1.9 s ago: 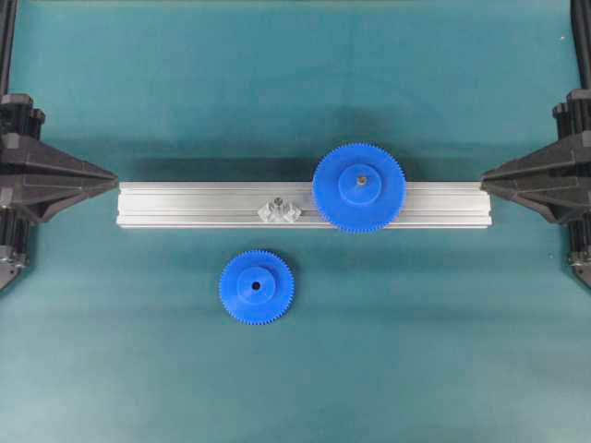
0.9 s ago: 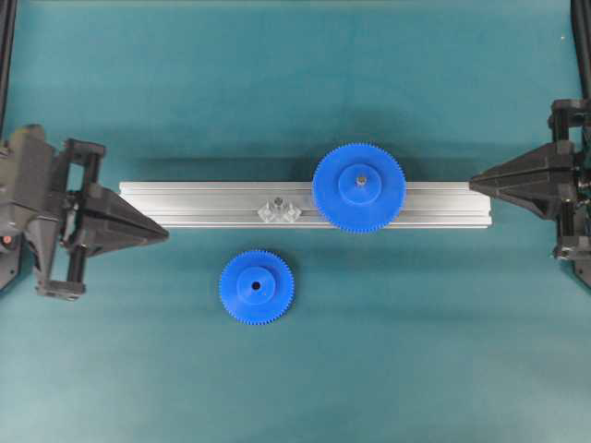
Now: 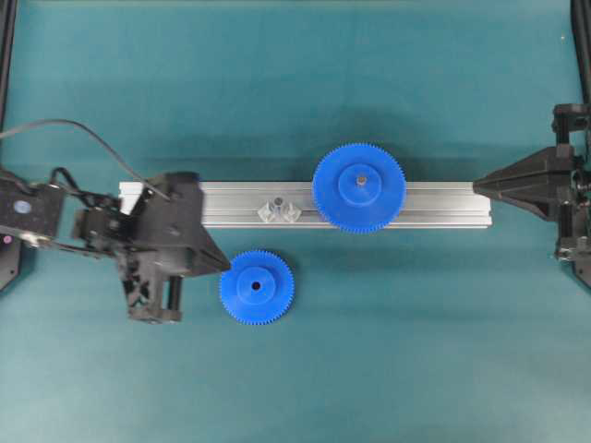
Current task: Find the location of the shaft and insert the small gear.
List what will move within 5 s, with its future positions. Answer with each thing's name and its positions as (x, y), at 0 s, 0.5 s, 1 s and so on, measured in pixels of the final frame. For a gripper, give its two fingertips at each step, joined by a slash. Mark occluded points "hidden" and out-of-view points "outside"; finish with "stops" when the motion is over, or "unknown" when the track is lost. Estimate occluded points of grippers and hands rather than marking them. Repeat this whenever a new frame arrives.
left gripper: (230, 263)/(230, 269) (242, 266)/(241, 273) (252, 267)/(250, 279) (254, 265)/(252, 287) (256, 263)/(253, 296) (257, 259)/(254, 306) (258, 260)/(255, 310) (259, 264)/(255, 307) (258, 266)/(254, 305) stops

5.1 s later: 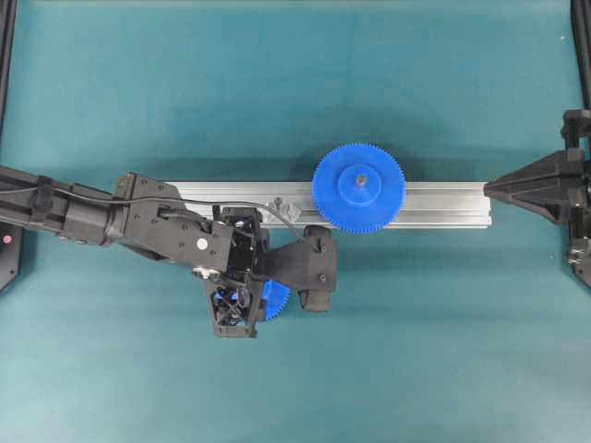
small blue gear: (254, 285) (260, 284) (266, 282) (271, 270) (276, 252) (279, 233) (280, 216) (280, 209) stops
left gripper: (256, 269)/(252, 301) (262, 268)/(258, 299) (268, 266)/(264, 298) (273, 255)/(270, 286) (277, 236)/(274, 268) (280, 218)/(278, 249) (280, 200)/(279, 231) (280, 193)/(280, 225) stops

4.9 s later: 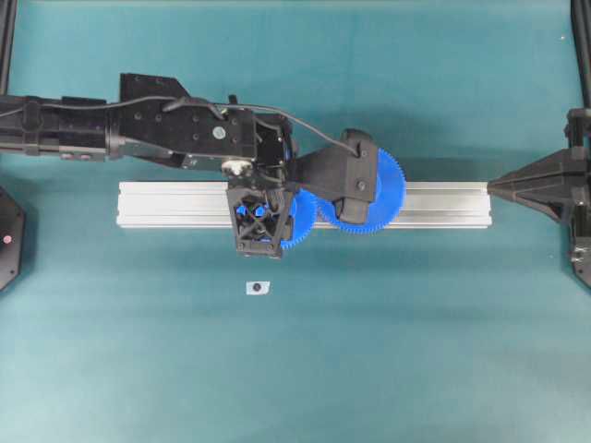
left gripper: (278, 194)/(278, 225) (279, 190)/(279, 221) (280, 186)/(280, 217) (280, 186)/(280, 217) (280, 186)/(280, 217) (280, 187)/(280, 221) (280, 186)/(280, 225) (273, 179)/(273, 219) (266, 172)/(267, 213) (261, 166)/(261, 209) (262, 166)/(262, 209)

